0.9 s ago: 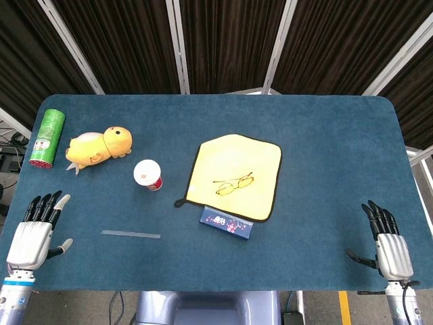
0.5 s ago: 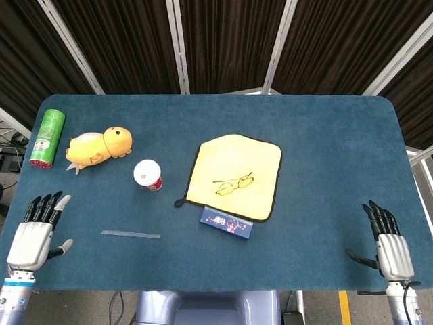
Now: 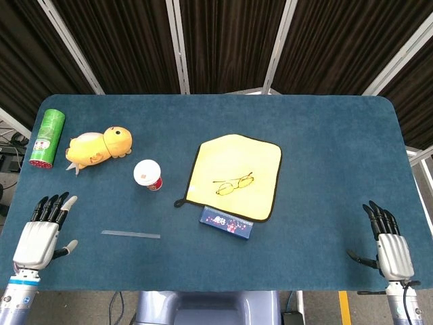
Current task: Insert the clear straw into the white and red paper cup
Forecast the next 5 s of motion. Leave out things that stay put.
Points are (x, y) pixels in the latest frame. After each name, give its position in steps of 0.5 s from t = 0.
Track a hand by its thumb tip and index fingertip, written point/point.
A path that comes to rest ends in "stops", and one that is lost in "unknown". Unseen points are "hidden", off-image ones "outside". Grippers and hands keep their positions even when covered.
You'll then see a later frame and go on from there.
clear straw: (131, 234) (131, 234) (131, 234) (131, 234) (131, 234) (131, 234) (133, 221) (139, 195) (141, 173) (142, 161) (143, 163)
left robot hand: (76, 241)/(76, 197) (95, 238)/(97, 213) (117, 237)/(121, 225) (136, 238)/(140, 230) (140, 239)/(143, 231) (141, 239)/(143, 234) (143, 226)/(144, 221) (152, 197)/(152, 191) (148, 173)/(147, 167) (143, 161)/(142, 154) (145, 163)/(144, 156)

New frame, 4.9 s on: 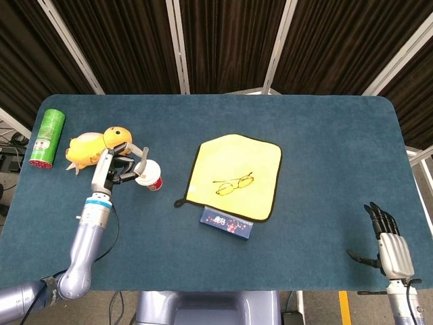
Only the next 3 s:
clear straw: (143, 162) (146, 164) (147, 167) (147, 170) stops
left robot hand: (144, 162)/(143, 156) (147, 163)/(147, 156) (147, 167)/(147, 160) (147, 170)/(147, 163) (145, 174)/(141, 159) (128, 189)/(125, 161) (94, 224)/(93, 181)

